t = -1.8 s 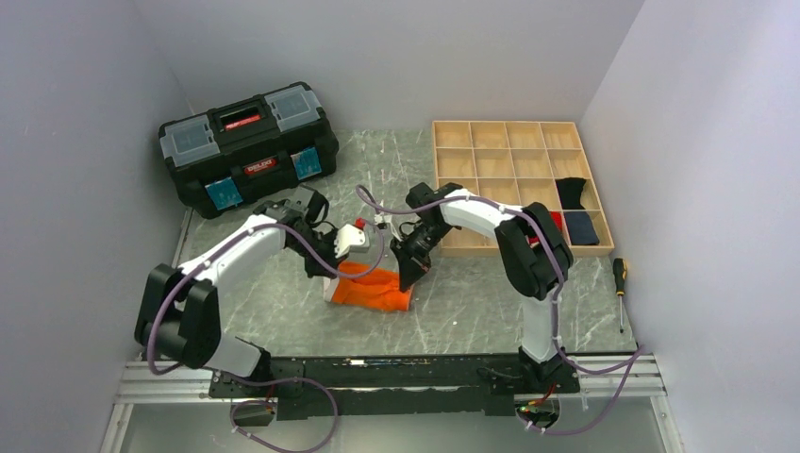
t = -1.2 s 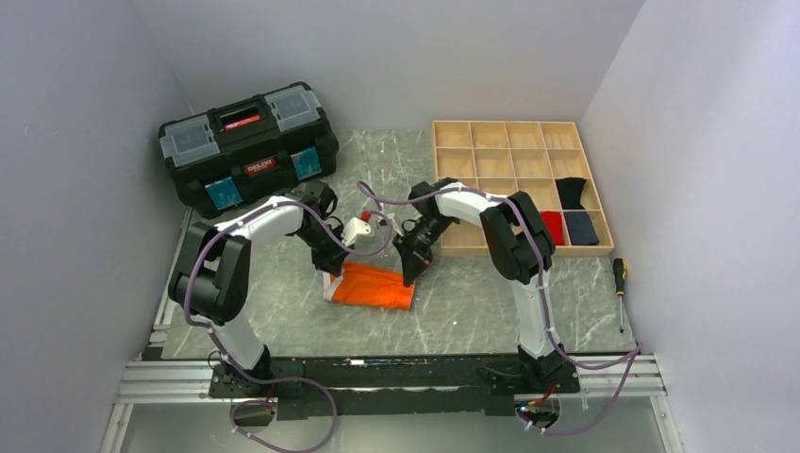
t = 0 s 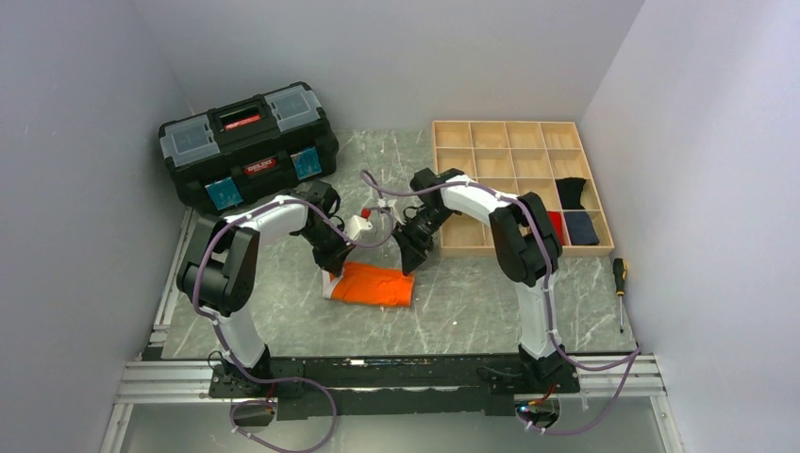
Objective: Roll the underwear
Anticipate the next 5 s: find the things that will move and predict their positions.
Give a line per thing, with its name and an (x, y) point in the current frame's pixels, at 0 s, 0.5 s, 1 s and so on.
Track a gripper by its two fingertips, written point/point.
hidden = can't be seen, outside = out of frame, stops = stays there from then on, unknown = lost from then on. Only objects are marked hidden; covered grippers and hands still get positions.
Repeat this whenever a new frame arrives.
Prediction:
robot's left gripper: (340, 274)/(340, 274) (340, 273)/(340, 273) (340, 273)/(340, 273) (340, 273)/(340, 273) (338, 272)/(338, 273) (332, 265)/(335, 269) (337, 252)/(340, 259) (352, 273)/(353, 276) stops

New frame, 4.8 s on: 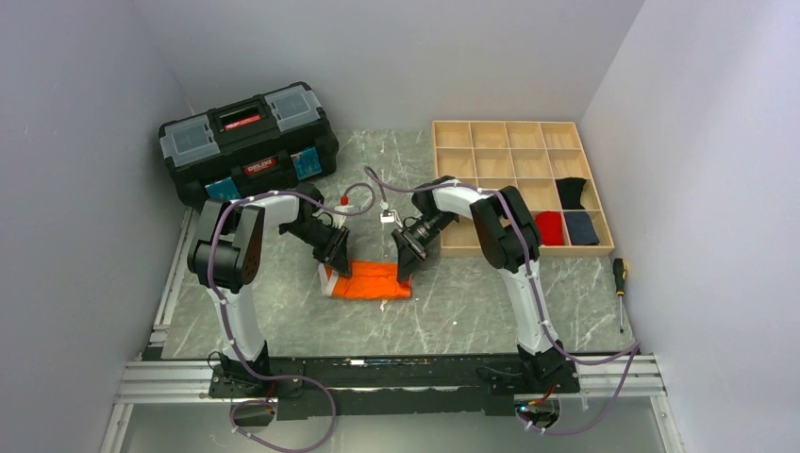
robot's left gripper: (348, 273)/(350, 274) (346, 273)/(349, 275) (344, 265)/(348, 271) (334, 286)/(337, 294) (330, 289)/(334, 297) (331, 289)/(335, 298) (332, 290)/(336, 298) (343, 275)/(346, 283) (352, 268)/(355, 274) (352, 274)/(356, 279) (349, 275)/(354, 279)
robot's right gripper: (398, 281)/(400, 279) (400, 277)/(403, 275) (400, 276)/(400, 274) (395, 297)/(394, 294) (396, 298)/(397, 296) (399, 300)/(401, 298) (402, 296)/(403, 294) (401, 289)/(402, 287) (401, 277)/(401, 275) (401, 270)/(403, 269) (400, 268)/(403, 267)

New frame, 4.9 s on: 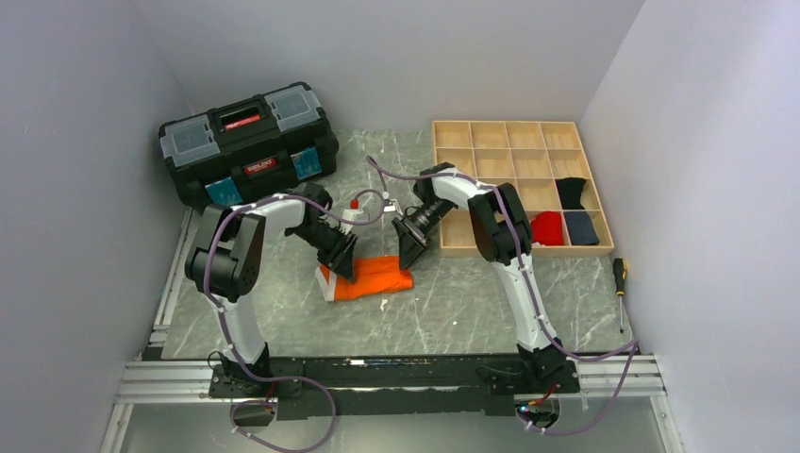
orange underwear: (365, 278) (365, 278) (365, 278) (369, 265) (373, 251) (379, 244) (385, 239) (389, 245) (393, 251) (396, 261) (397, 268)
robot's left gripper: (350, 276)/(354, 280) (343, 262)/(348, 267) (324, 272)/(331, 279) (326, 269)/(334, 274) (348, 222)/(355, 232) (376, 191)/(384, 212) (363, 178)/(382, 205) (394, 235)/(405, 253) (400, 260)/(408, 274) (405, 286)/(409, 303) (394, 284)/(399, 305)
robot's right gripper: (400, 268)/(403, 268) (404, 260)/(406, 257) (409, 264)/(410, 260) (413, 257)/(414, 250) (420, 246)/(421, 238) (424, 244)/(426, 237) (446, 223)/(449, 213) (451, 219)/(454, 211) (452, 219)/(456, 211) (453, 220)/(456, 211) (456, 218)/(461, 207)

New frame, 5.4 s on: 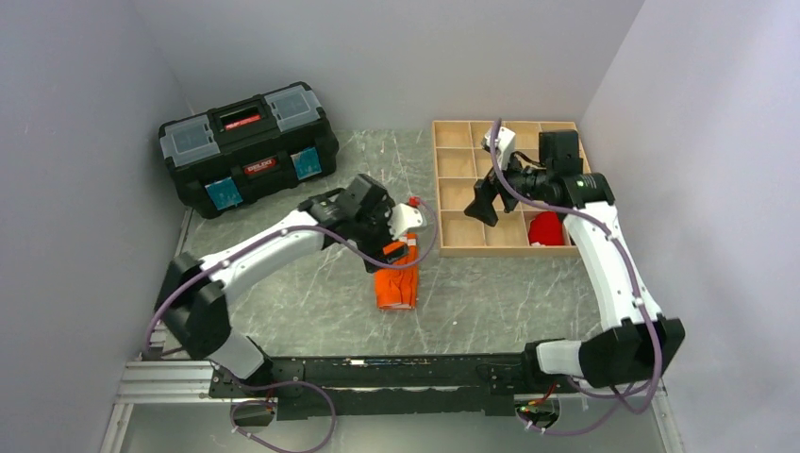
robot's left gripper: (381, 234)/(390, 265) (310, 207)/(334, 234) (295, 233)/(320, 255) (298, 233)/(321, 255) (299, 234)/(322, 256) (300, 235)/(323, 257) (300, 236)/(322, 258) (300, 236)/(322, 259) (302, 236)/(323, 259) (315, 247)/(332, 271) (335, 262)/(345, 295)
robot's right gripper: (466, 210)/(485, 183) (459, 230)/(477, 203) (424, 302)/(428, 268) (414, 318)/(410, 292) (410, 309)/(406, 289) (408, 306)/(403, 283) (407, 311)/(401, 289) (406, 306)/(403, 297) (405, 303)/(405, 302) (409, 286)/(409, 285) (406, 279)/(406, 278)

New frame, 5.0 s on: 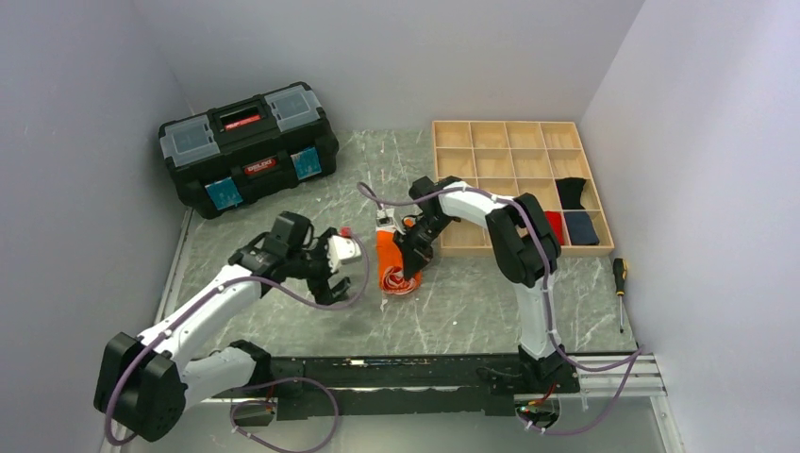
robot's left gripper: (339, 262)/(348, 296) (379, 267)/(379, 304) (384, 260)/(385, 295) (389, 267)/(391, 297) (393, 280)/(393, 290) (394, 286)/(394, 286) stops
robot's right gripper: (405, 278)/(405, 277) (406, 276)/(407, 276) (407, 277)/(407, 276) (407, 277)/(407, 276) (407, 277)/(407, 276) (408, 277)/(409, 277) (417, 270)/(419, 265) (437, 257)/(441, 250) (426, 274)/(429, 258) (410, 292)/(409, 273) (411, 293)/(409, 277)

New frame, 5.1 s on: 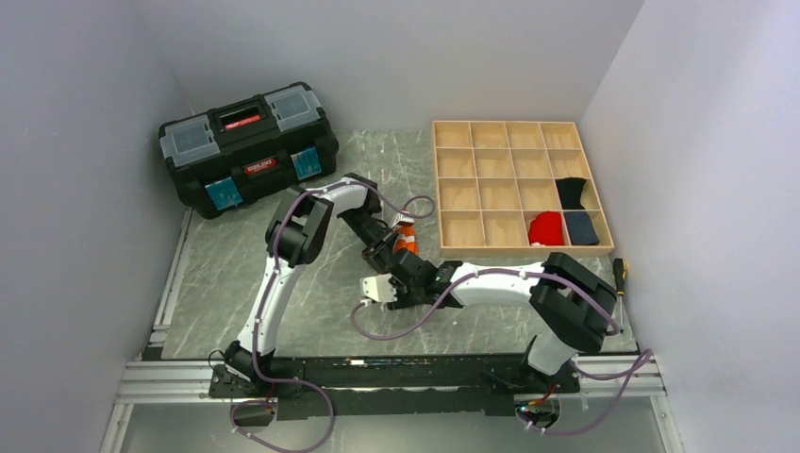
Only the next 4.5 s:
robot's left gripper: (392, 280)/(392, 280) (392, 281)/(392, 281) (389, 281)/(392, 280) (383, 272)/(389, 273) (372, 261)/(378, 263) (320, 251)/(328, 256) (299, 244)/(312, 259) (346, 261)/(350, 288) (380, 278)/(377, 307) (389, 280)/(386, 302)
robot's right gripper: (411, 290)/(408, 275) (408, 281)/(408, 277) (407, 282)/(407, 281) (407, 285)/(407, 285) (408, 289)/(408, 288) (409, 291)/(409, 291) (407, 288)/(407, 288) (404, 290)/(404, 290) stops

